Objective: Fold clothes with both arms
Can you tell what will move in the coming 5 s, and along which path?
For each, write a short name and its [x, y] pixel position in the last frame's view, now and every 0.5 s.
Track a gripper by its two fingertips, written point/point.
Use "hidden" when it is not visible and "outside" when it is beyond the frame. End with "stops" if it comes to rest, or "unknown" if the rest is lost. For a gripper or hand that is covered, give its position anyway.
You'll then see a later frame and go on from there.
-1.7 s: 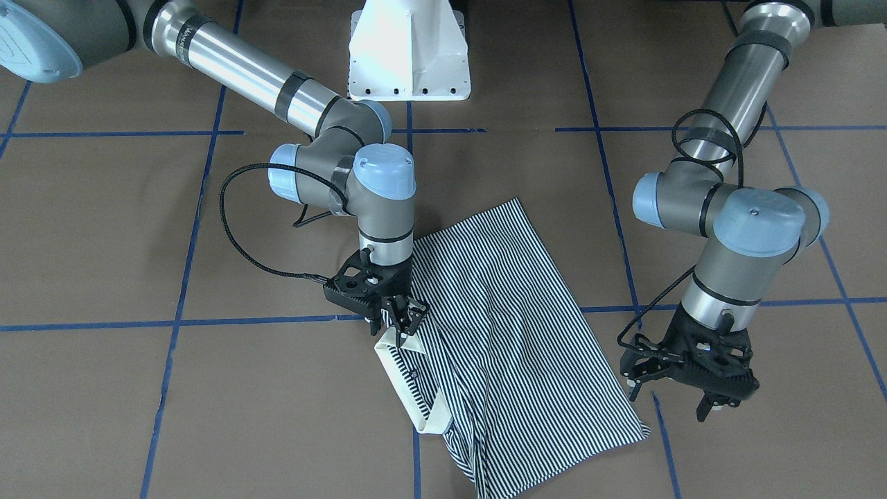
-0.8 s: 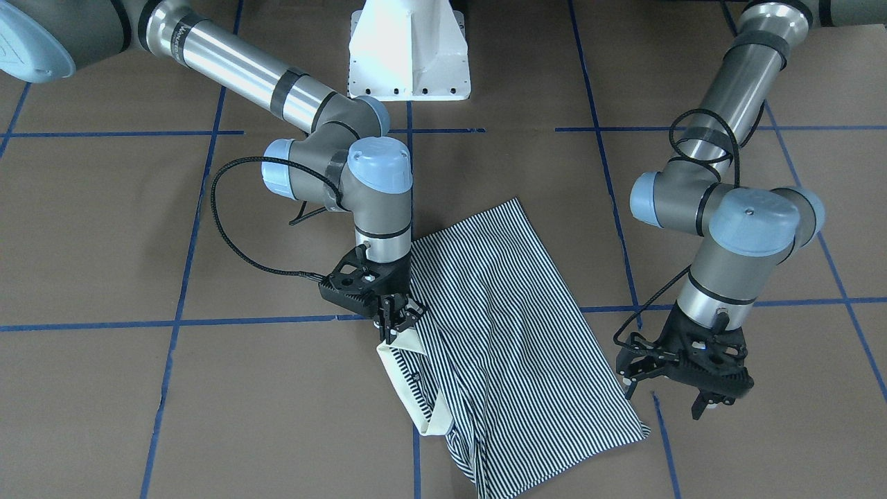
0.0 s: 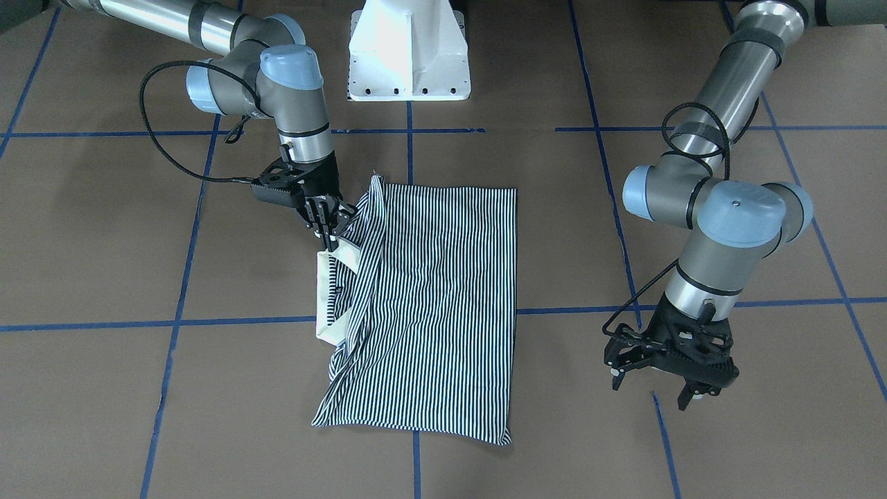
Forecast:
striped shirt with white collar: [423, 312] [423, 312] [423, 312] [423, 312] [423, 312] [423, 312] [419, 309] [415, 306] [408, 296] [403, 290] [403, 290]
robot's left gripper: [677, 407]/[617, 388] [676, 399]/[616, 380] [675, 393]/[615, 374] [675, 389]/[615, 370] [676, 388]/[617, 369] [672, 386]/[613, 367] [670, 385]/[612, 366] [669, 385]/[611, 365] [666, 384]/[608, 364] [650, 360]/[594, 338] [587, 276]/[540, 258]
robot's right gripper: [334, 251]/[331, 250] [346, 230]/[314, 227] [375, 190]/[328, 187] [385, 176]/[353, 176] [383, 180]/[360, 180] [371, 185]/[370, 185] [357, 191]/[357, 191] [341, 176]/[340, 176] [326, 164]/[323, 164] [330, 156]/[293, 158] [301, 154]/[258, 164]

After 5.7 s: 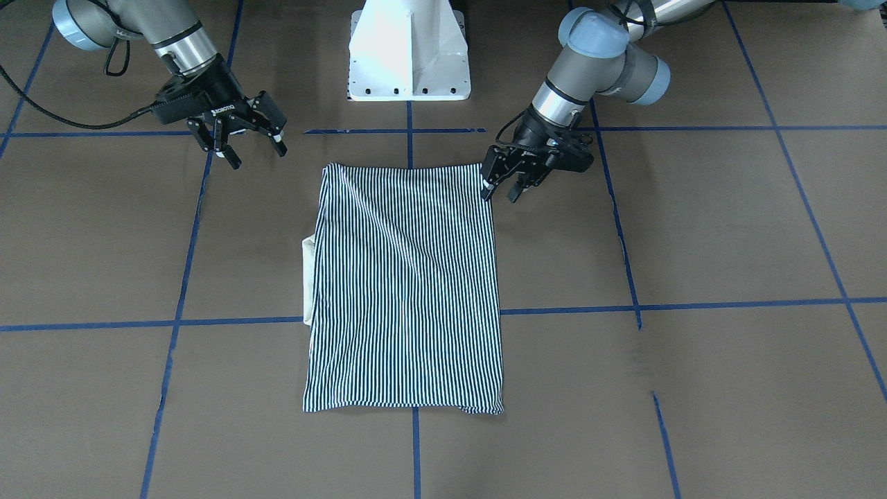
robot's left gripper: [510, 202]/[483, 199] [494, 188]/[471, 188] [486, 180]/[464, 179] [480, 179]/[465, 178] [472, 178]/[471, 178] [467, 176]/[466, 176] stops
robot's right gripper: [284, 156]/[242, 168] [283, 157]/[241, 169] [282, 157]/[240, 169] [281, 158]/[239, 170] [283, 161]/[242, 170] [330, 173]/[295, 167] [351, 184]/[323, 172] [367, 190]/[340, 177] [371, 184]/[344, 171] [370, 189]/[344, 175] [368, 192]/[344, 179]

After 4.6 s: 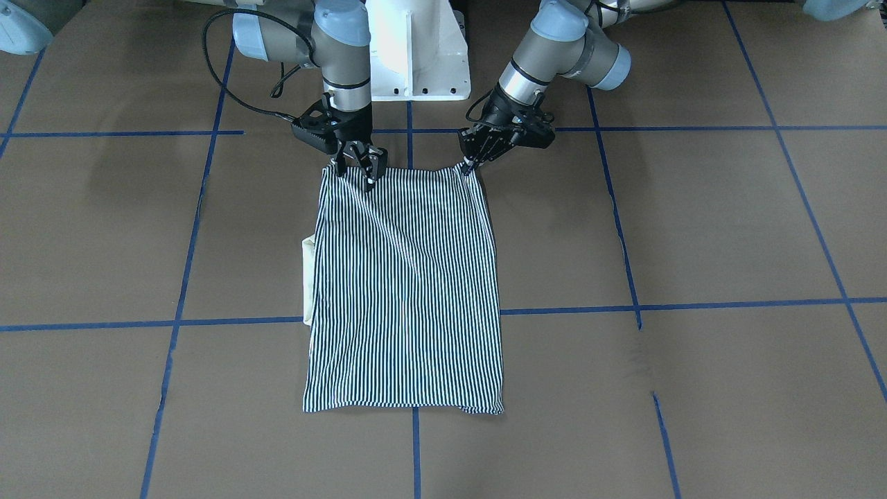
striped shirt with white collar: [403, 290] [403, 290] [403, 290] [403, 290] [403, 290] [403, 287] [403, 243] [402, 191] [403, 211] [403, 229] [405, 244]
robot's left gripper: [465, 176]/[464, 176] [465, 176]/[464, 176] [464, 175]/[463, 175] [465, 175]/[464, 175] [465, 176]/[464, 176] [462, 169]/[461, 169] [457, 114]/[456, 114] [464, 86]/[463, 85] [477, 134]/[475, 133] [493, 180]/[491, 180] [492, 231]/[491, 231]
robot's right gripper: [370, 190]/[344, 176] [368, 192]/[344, 179] [368, 192]/[345, 180] [367, 192]/[348, 181] [359, 188]/[355, 185] [356, 183]/[354, 182] [350, 131]/[348, 130] [340, 101]/[338, 100] [335, 124]/[333, 124] [338, 181]/[336, 180] [354, 217]/[352, 216]

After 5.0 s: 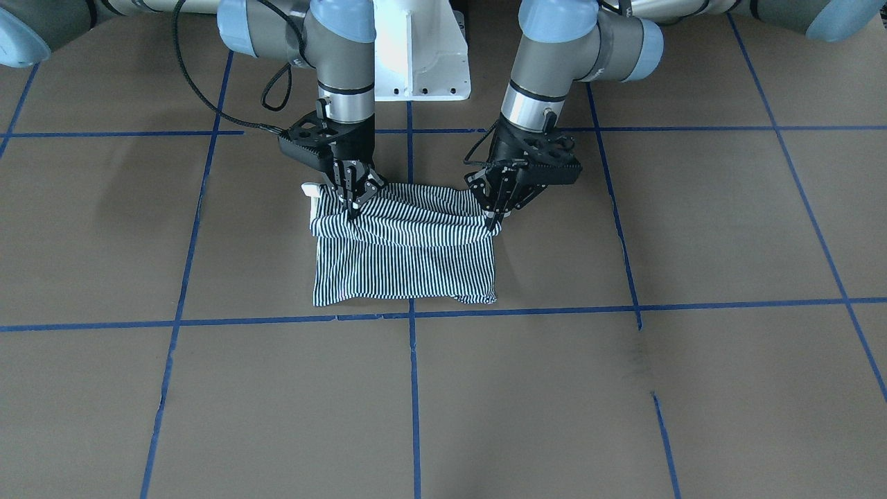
robot's left gripper: [492, 229]/[491, 229] [496, 257]/[495, 257] [493, 265]/[491, 266] [518, 266]/[481, 261] [545, 259]/[494, 246] [546, 258]/[495, 245] [546, 258]/[496, 245] [546, 259]/[496, 247] [529, 270]/[480, 261] [506, 261]/[460, 252] [497, 268]/[450, 259]
robot's right gripper: [354, 217]/[352, 216] [353, 239]/[351, 238] [356, 258]/[354, 257] [375, 260]/[353, 252] [409, 236]/[363, 227] [403, 241]/[357, 234] [393, 275]/[345, 266] [346, 342]/[294, 328] [329, 353]/[273, 341] stops

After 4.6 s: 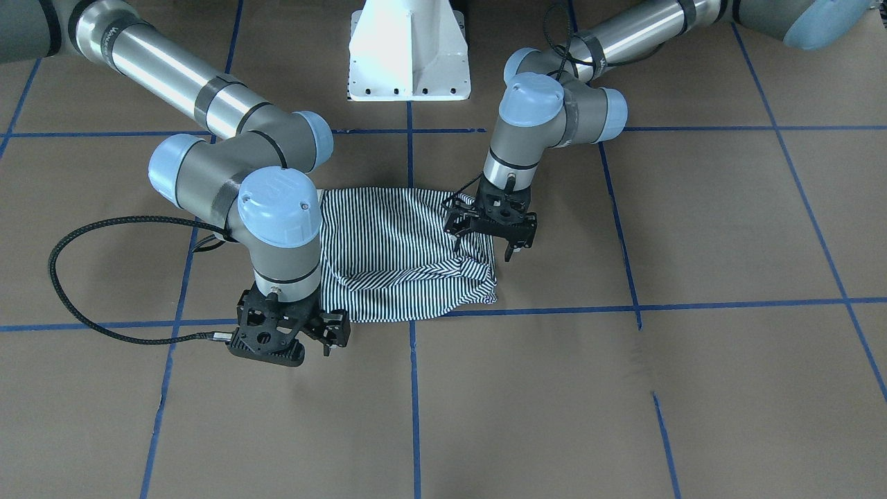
robot's left gripper: [504, 260]/[457, 251] [499, 271]/[452, 263] [520, 305]/[472, 300] [559, 339]/[507, 334] [538, 287]/[489, 274] [513, 235]/[468, 222] [515, 231]/[471, 218] [527, 238]/[483, 224] [548, 232]/[504, 217] [573, 227]/[526, 209] [703, 251]/[647, 228]
robot's right gripper: [326, 351]/[270, 339] [325, 351]/[269, 340] [324, 351]/[268, 340] [331, 345]/[276, 336] [331, 340]/[276, 332] [326, 338]/[271, 330] [324, 338]/[269, 329] [320, 338]/[265, 330] [317, 338]/[262, 330] [301, 337]/[247, 328] [165, 309]/[101, 310]

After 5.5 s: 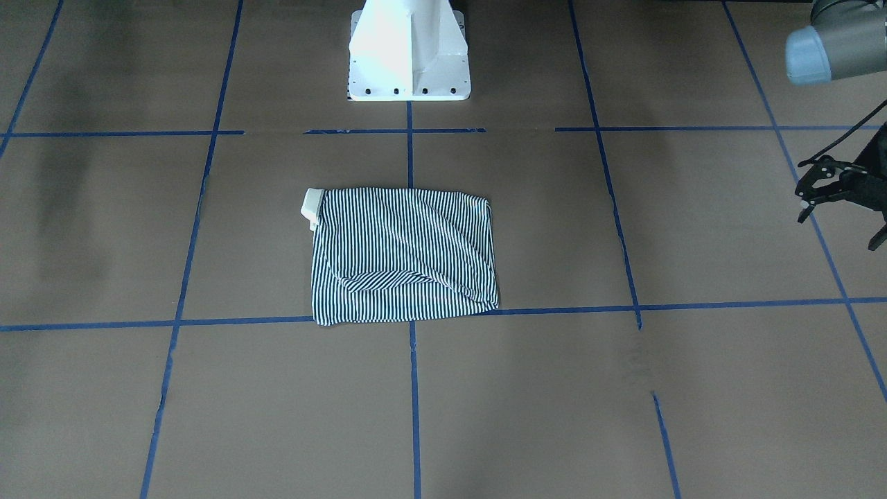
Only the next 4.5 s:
robot's left gripper: [867, 247]/[802, 222] outside/[835, 223] outside outside outside outside stops

